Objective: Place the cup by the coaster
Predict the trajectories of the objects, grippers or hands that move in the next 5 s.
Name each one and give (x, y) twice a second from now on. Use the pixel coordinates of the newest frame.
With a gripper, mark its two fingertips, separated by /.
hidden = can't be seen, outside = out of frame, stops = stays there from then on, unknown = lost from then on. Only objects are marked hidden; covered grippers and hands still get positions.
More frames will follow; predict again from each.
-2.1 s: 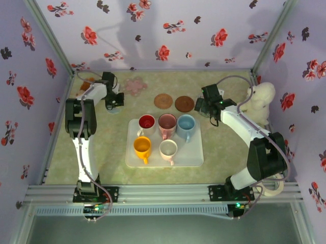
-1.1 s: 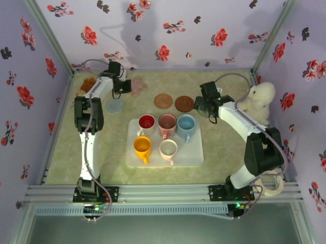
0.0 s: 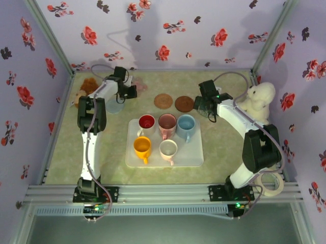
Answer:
pink flower-shaped coaster: (135, 87) (135, 91) (135, 91) (135, 91) (135, 91) (136, 91) (138, 93) (138, 93) (138, 94) (141, 93) (141, 93)
robot's left gripper: (136, 97)/(136, 97) (135, 98)/(136, 98) (133, 91)/(133, 91) (133, 92)/(133, 92) (139, 97)/(139, 97) (140, 101)/(140, 100) (140, 103)/(142, 103) (127, 96)/(132, 94) (120, 96)/(130, 93) (127, 97)/(136, 95) (128, 98)/(137, 96)

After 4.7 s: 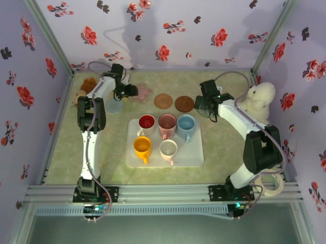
robot's left gripper: (128, 97)/(137, 96) (129, 98)/(138, 96) (134, 89)/(141, 88) (137, 92)/(141, 92) (137, 98)/(141, 97) (134, 101)/(143, 99) (127, 104)/(139, 101) (128, 101)/(140, 99) (128, 102)/(137, 101) (129, 102)/(133, 101) (130, 102)/(130, 102)

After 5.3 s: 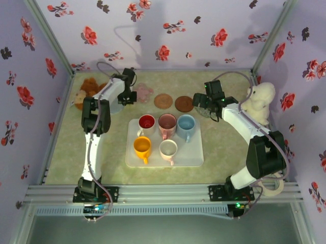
robot's left gripper: (130, 105)/(130, 105) (131, 96)/(133, 96) (131, 90)/(135, 89) (132, 83)/(137, 82) (133, 85)/(138, 83) (133, 94)/(137, 93) (131, 97)/(135, 96) (139, 88)/(144, 86) (140, 93)/(144, 92) (138, 101)/(141, 100) (137, 85)/(143, 84)

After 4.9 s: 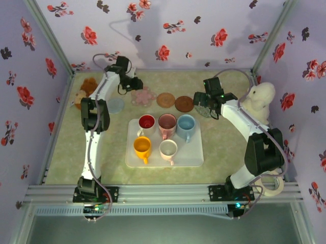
pink flower-shaped coaster: (144, 97) (144, 97) (144, 97) (144, 98) (144, 99) (144, 100) (144, 100) (144, 100) (144, 101) (145, 103) (145, 104)
robot's left gripper: (137, 90)/(142, 89) (136, 88)/(144, 86) (135, 88)/(144, 86) (135, 90)/(143, 88) (133, 94)/(140, 93) (130, 98)/(137, 97) (133, 85)/(140, 84) (138, 88)/(146, 86) (137, 92)/(144, 91) (134, 96)/(141, 95) (124, 87)/(133, 85)

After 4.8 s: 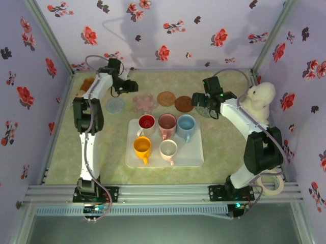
yellow mug: (143, 148) (143, 148) (143, 148) (143, 148) (143, 148) (144, 146) (147, 144) stops
robot's left gripper: (128, 92)/(137, 91) (119, 99)/(131, 97) (110, 111)/(127, 109) (113, 141)/(129, 138) (124, 155)/(129, 154) (134, 154)/(136, 154) (136, 151)/(138, 151) (136, 143)/(137, 143) (126, 147)/(132, 146) (130, 155)/(139, 157) (135, 150)/(145, 153)
robot's right gripper: (197, 101)/(214, 104) (198, 110)/(216, 111) (193, 135)/(211, 135) (193, 136)/(212, 138) (195, 136)/(213, 138) (196, 135)/(215, 137) (197, 133)/(216, 136) (197, 133)/(216, 135) (198, 132)/(216, 135) (199, 131)/(217, 134) (201, 130)/(219, 133)

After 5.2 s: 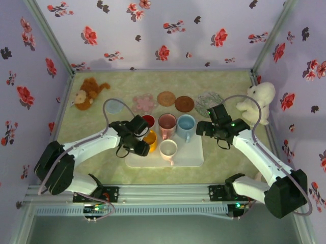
yellow mug: (148, 142) (146, 140) (144, 140) (135, 125) (125, 109) (119, 102) (114, 99) stops
robot's left gripper: (138, 150)/(146, 152) (140, 151)/(144, 153) (139, 151)/(142, 152) (133, 144)/(136, 145) (118, 121)/(121, 122) (115, 108)/(118, 109) (112, 106)/(115, 106) (110, 107)/(113, 107) (111, 107)/(113, 107) (107, 107)/(115, 108) (101, 103)/(113, 104)
robot's right gripper: (201, 129)/(220, 133) (201, 129)/(220, 133) (201, 129)/(220, 133) (201, 129)/(220, 133) (198, 119)/(216, 122) (189, 105)/(207, 107) (185, 99)/(203, 101) stops

